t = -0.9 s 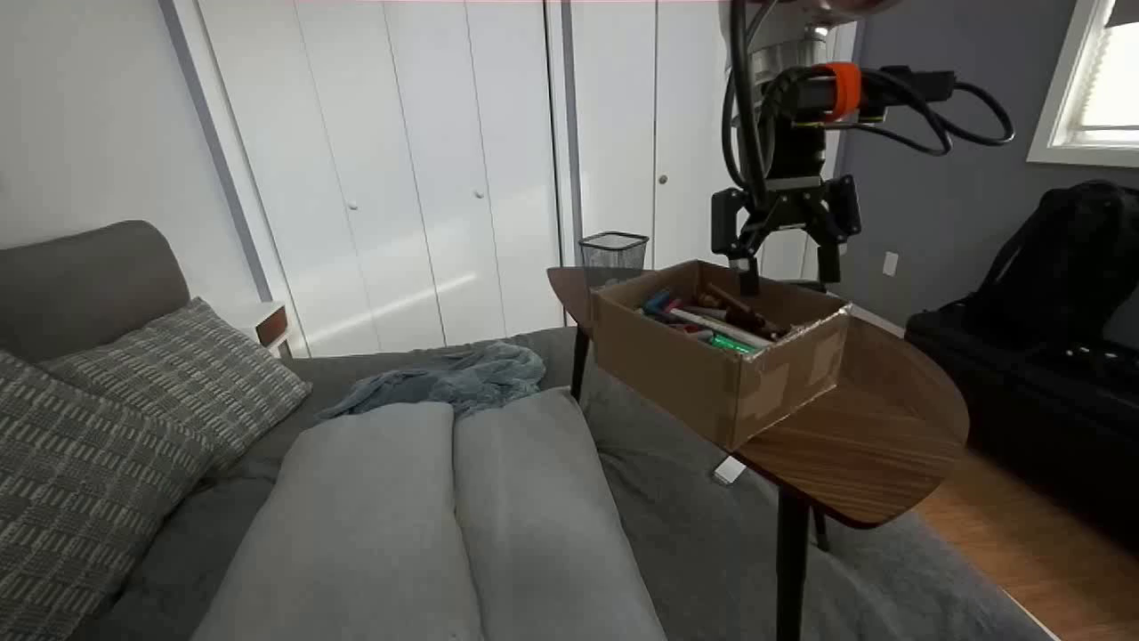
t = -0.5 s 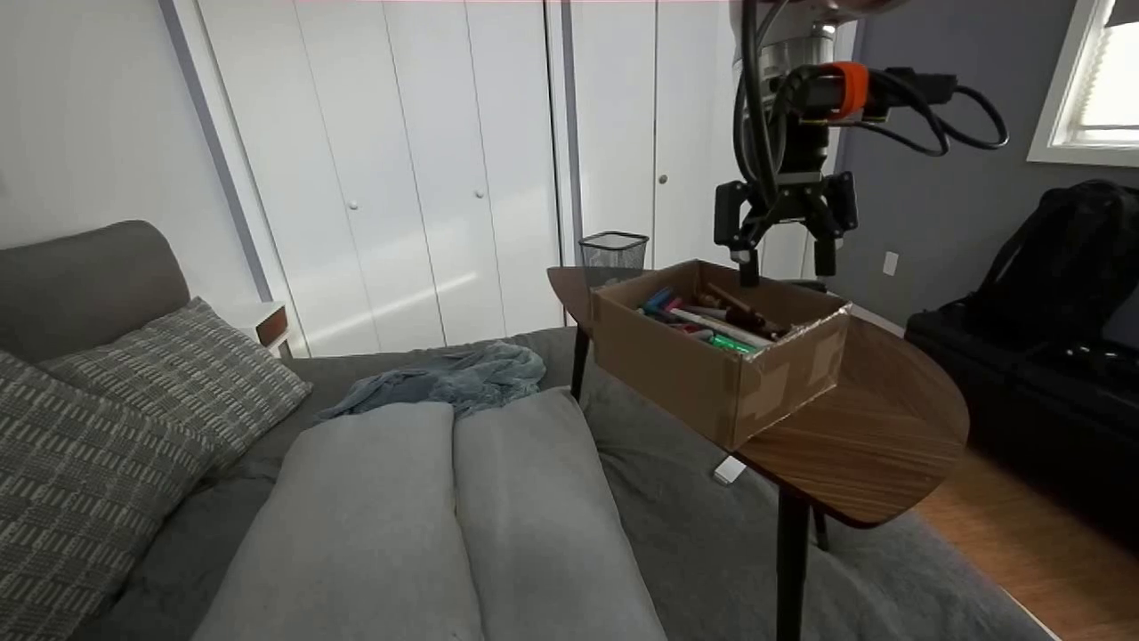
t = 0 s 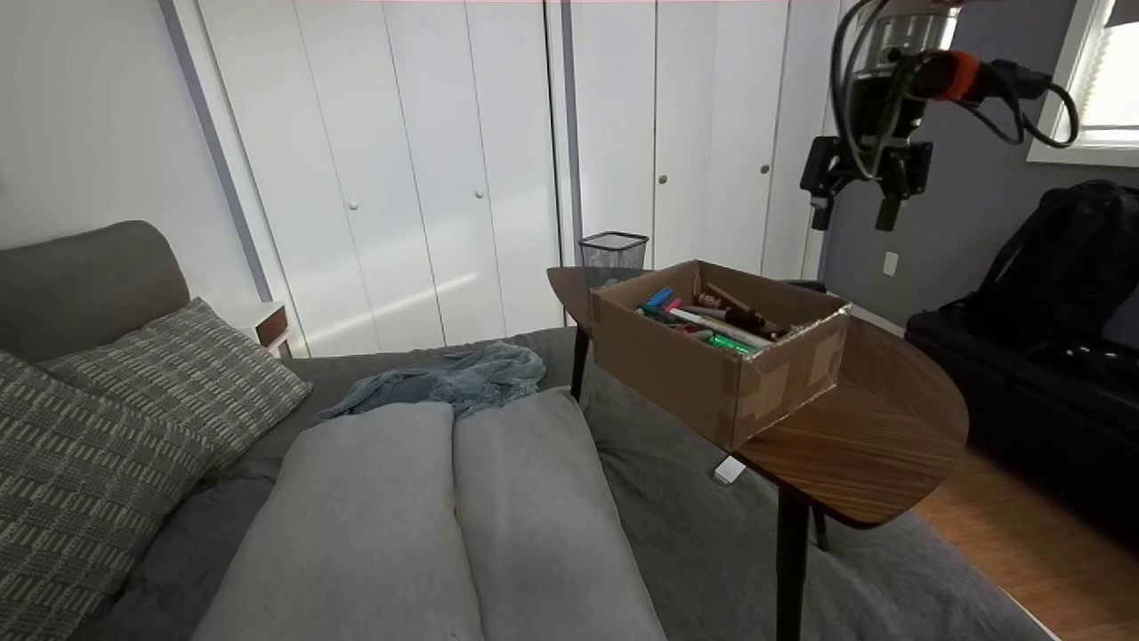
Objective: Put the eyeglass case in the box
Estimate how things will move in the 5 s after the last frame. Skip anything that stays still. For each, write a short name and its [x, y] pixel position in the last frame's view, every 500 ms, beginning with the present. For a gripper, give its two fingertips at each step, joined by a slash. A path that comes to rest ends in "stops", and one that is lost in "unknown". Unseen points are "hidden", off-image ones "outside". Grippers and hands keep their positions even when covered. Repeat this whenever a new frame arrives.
black eyeglass case: [780, 294] [780, 294] [780, 294] [780, 294] [780, 294] [780, 294] [780, 294] [780, 294] [778, 282] [759, 239] [688, 228]
gripper: [882, 231]/[822, 231] [929, 211]/[893, 221] [929, 204]/[900, 217] [885, 209]/[868, 225] [817, 233]/[822, 253] [789, 247]/[802, 266] [754, 271]/[764, 294] [747, 289]/[756, 311] [748, 293]/[758, 308] [735, 237]/[758, 252] [648, 232]/[685, 247]

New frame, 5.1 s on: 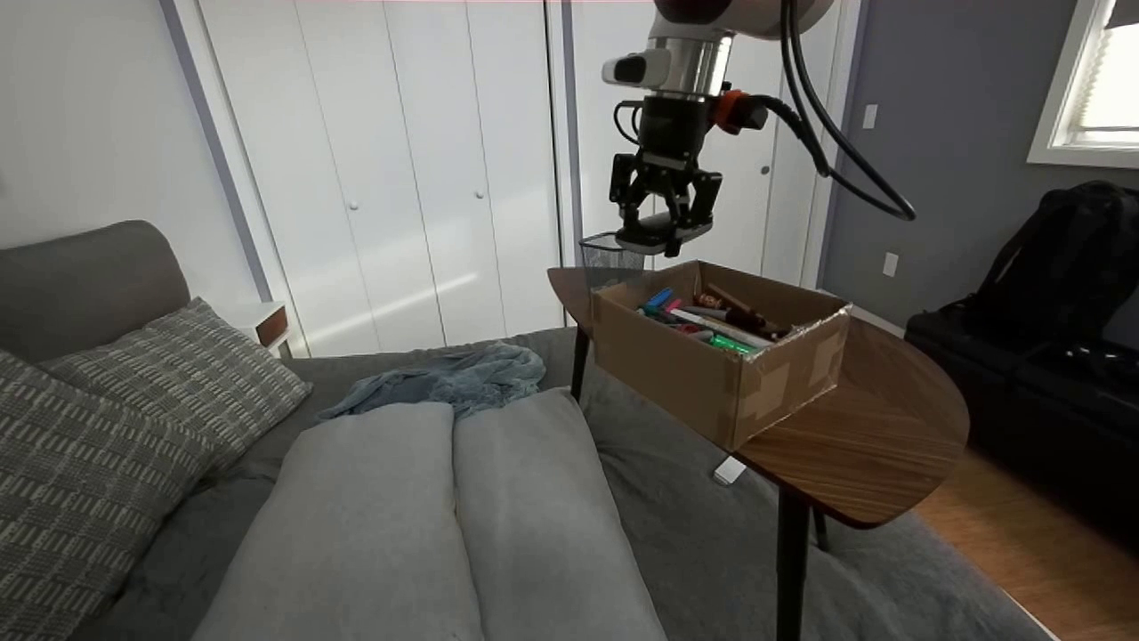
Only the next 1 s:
black eyeglass case: [664, 231] [678, 264] [678, 301]
gripper: [630, 239]/[669, 254] [645, 271]/[684, 286] [659, 256]/[710, 278]

